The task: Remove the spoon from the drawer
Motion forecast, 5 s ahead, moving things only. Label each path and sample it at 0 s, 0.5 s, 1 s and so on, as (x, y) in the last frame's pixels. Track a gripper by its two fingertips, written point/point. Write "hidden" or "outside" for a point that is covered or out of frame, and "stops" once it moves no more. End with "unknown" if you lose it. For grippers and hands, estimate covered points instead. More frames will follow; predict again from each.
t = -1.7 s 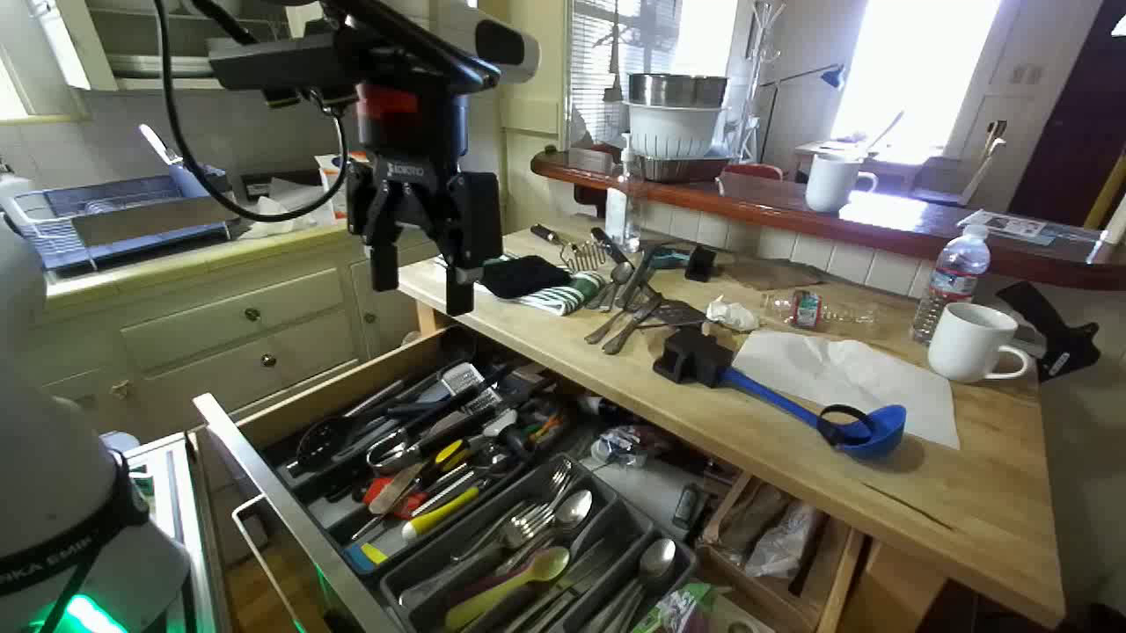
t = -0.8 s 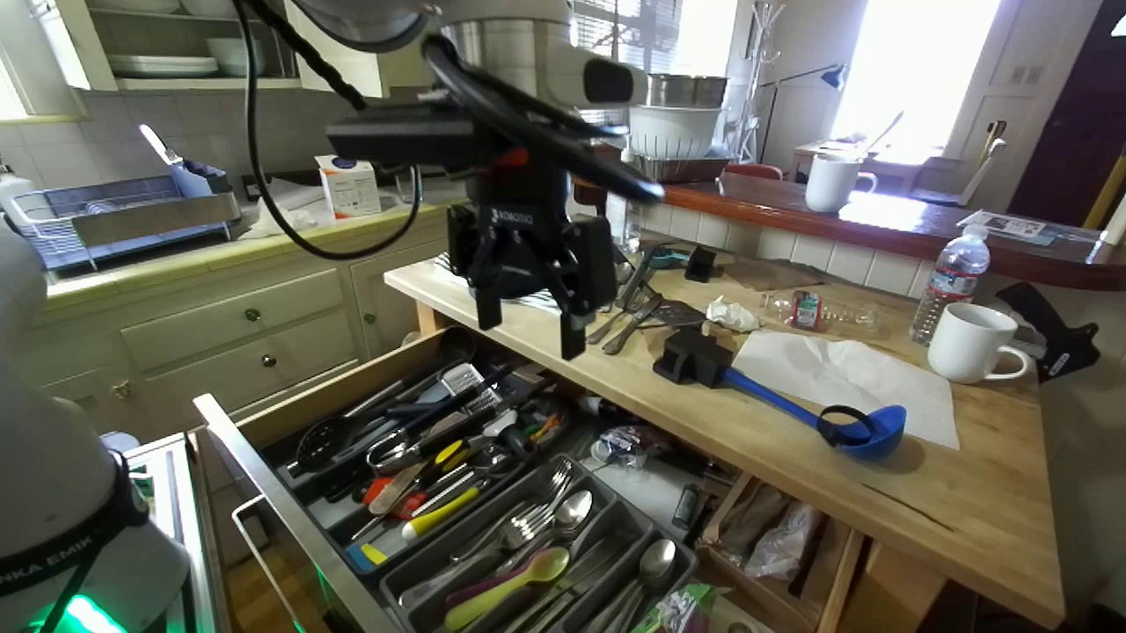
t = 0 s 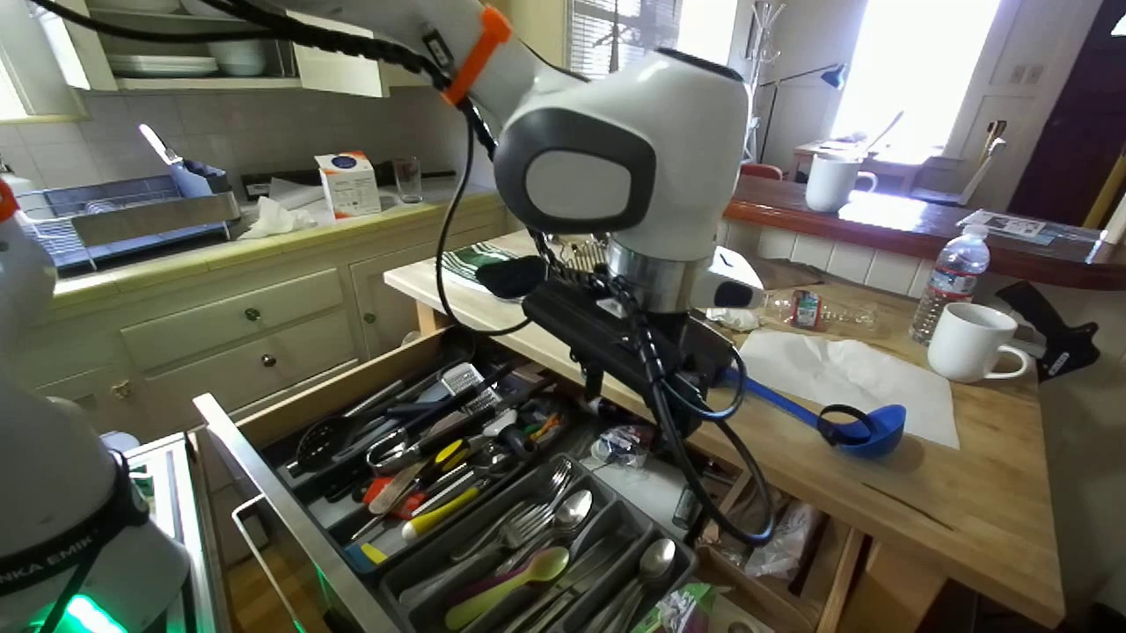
gripper: (654, 448)/(592, 403) (655, 513)/(604, 458) (656, 516)/(606, 460) (651, 565)/(606, 506) (659, 584)/(631, 550) (660, 583)/(631, 548) (650, 572)/(631, 549) (639, 580)/(621, 555) (629, 598)/(613, 572) (642, 604)/(622, 574) (641, 591)/(624, 567)

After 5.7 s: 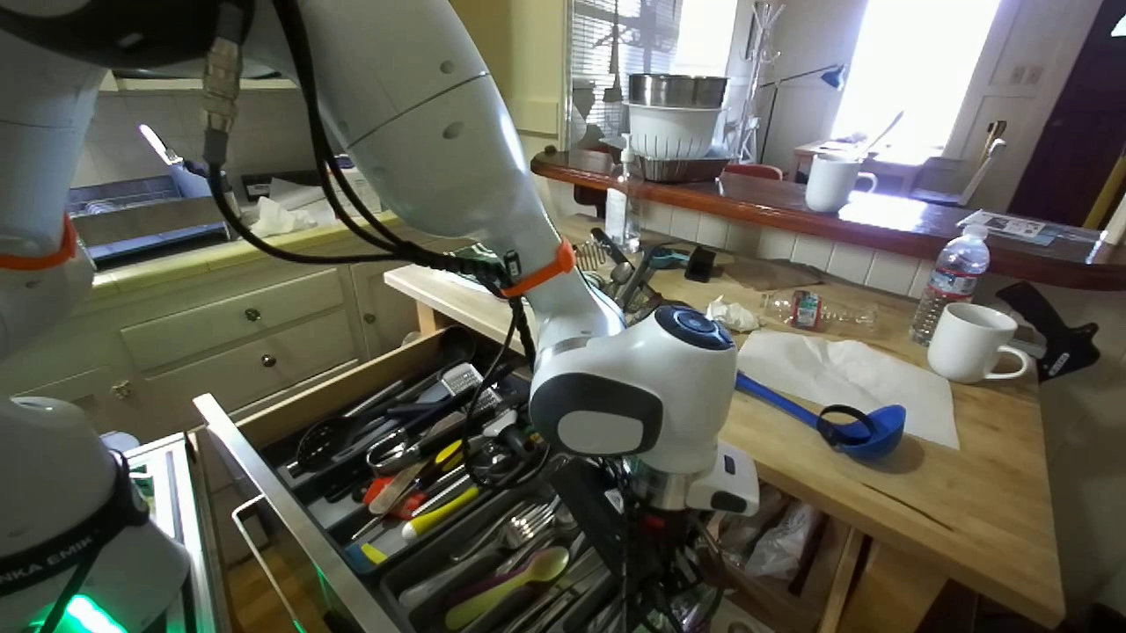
silver metal spoon: hidden hidden hidden hidden hidden hidden hidden hidden hidden (581, 580) (558, 477)
gripper: (649, 596)/(631, 573) (650, 595)/(632, 572) (641, 598)/(626, 579) (639, 597)/(631, 587) (641, 594)/(634, 585) (640, 592)/(635, 586) (638, 587)/(634, 583) (630, 579)/(626, 576) (613, 574)/(610, 569) (596, 567)/(593, 562) (581, 482)/(576, 479)

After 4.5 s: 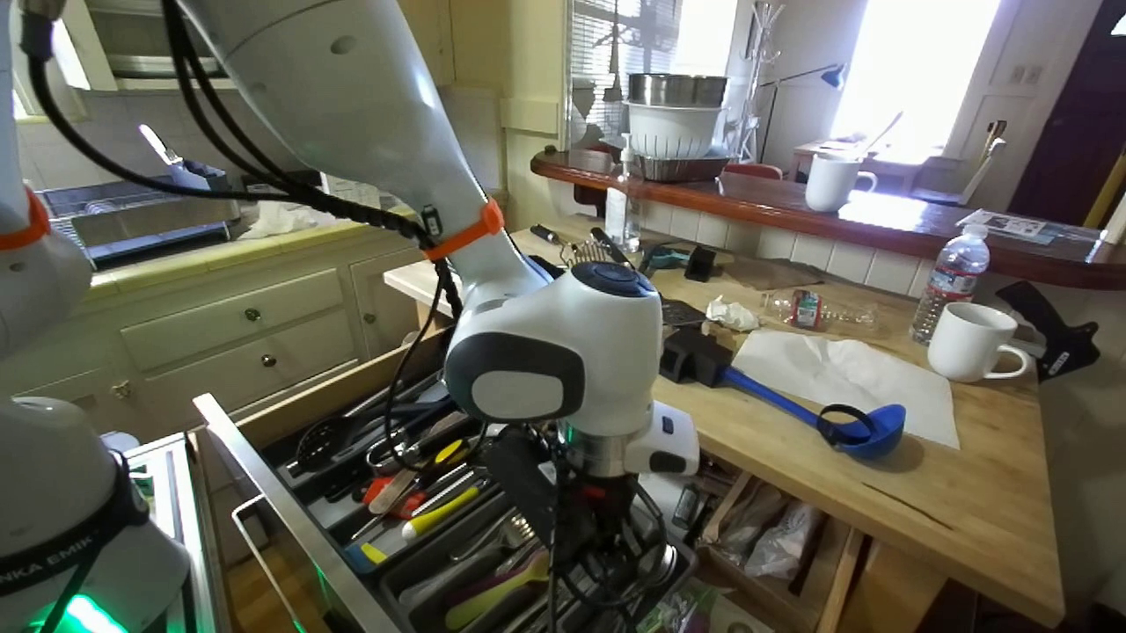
silver metal spoon: (582, 587) (559, 484) (549, 404) (568, 350) (604, 276) (632, 260) (640, 288) (640, 308) (645, 319) (650, 325) (652, 327)
gripper: (596, 569)/(592, 565) (583, 491)/(578, 488) (571, 355)/(565, 354) (577, 348)/(572, 347) (619, 222)/(614, 222) (632, 243)/(627, 241) (641, 267)/(638, 266) (646, 288)/(643, 286) (653, 313)/(650, 311) (659, 324)/(656, 322) (664, 326)/(656, 321)

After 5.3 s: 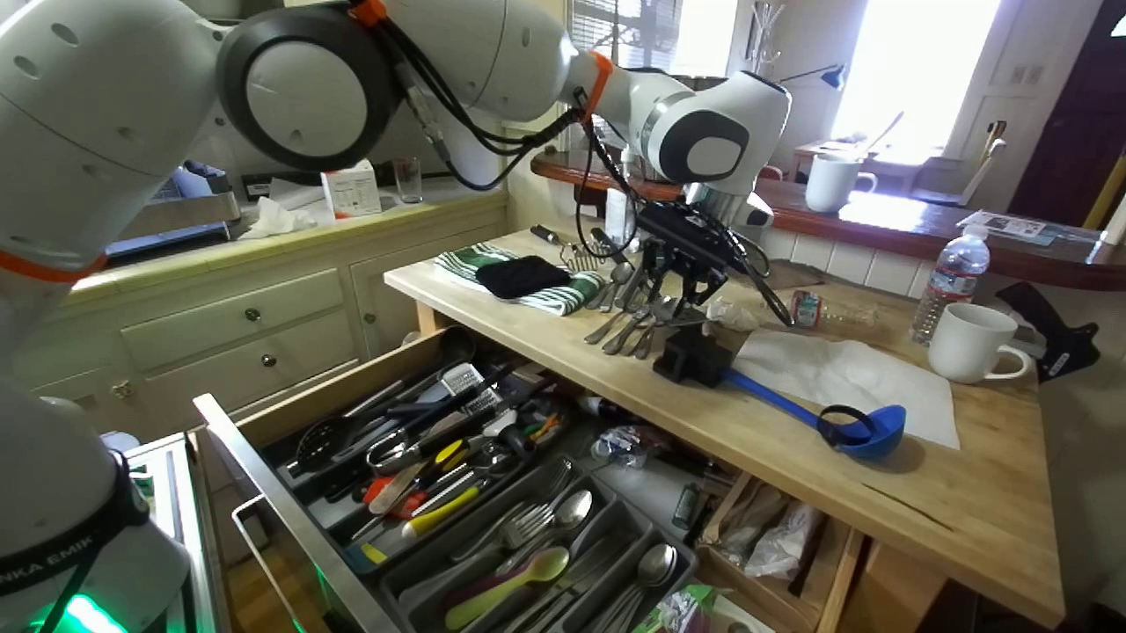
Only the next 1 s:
gripper: (676, 317)/(653, 303) (690, 287)/(636, 270) (677, 224)/(616, 226)

